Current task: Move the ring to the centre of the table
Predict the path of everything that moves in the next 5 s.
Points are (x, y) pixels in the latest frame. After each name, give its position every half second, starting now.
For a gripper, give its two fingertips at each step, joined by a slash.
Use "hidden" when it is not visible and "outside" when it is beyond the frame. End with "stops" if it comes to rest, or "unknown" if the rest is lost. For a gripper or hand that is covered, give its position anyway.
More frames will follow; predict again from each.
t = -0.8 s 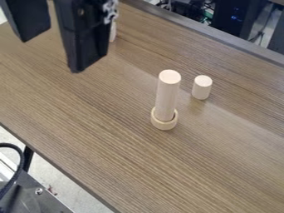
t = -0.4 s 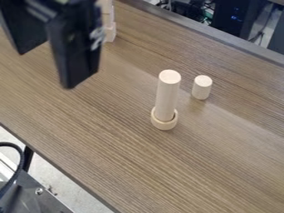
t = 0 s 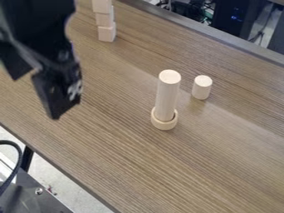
wooden ring: (164, 118) (164, 118) (164, 118) (164, 118) (164, 118) (165, 118) (167, 117) (166, 120) (167, 115) (171, 97) (175, 73)
tall wooden cylinder: (167, 96) (167, 96) (167, 96) (167, 96) (167, 96) (167, 96) (169, 96) (169, 99) (168, 104) (168, 107) (169, 108)
black robot gripper: (61, 113)/(20, 76) (100, 151)/(63, 119) (129, 171)/(96, 142) (144, 161)/(115, 134) (155, 147)/(129, 122) (164, 139)/(139, 116) (175, 133)/(151, 111) (177, 133)/(155, 113) (177, 126)/(156, 109) (181, 109)/(160, 91) (184, 86)/(163, 69)

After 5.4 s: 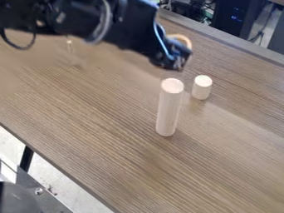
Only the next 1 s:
wooden ring: (178, 45) (151, 33) (131, 51)
black robot gripper: (187, 58)/(165, 42) (159, 43)/(139, 29) (139, 60)/(122, 46)

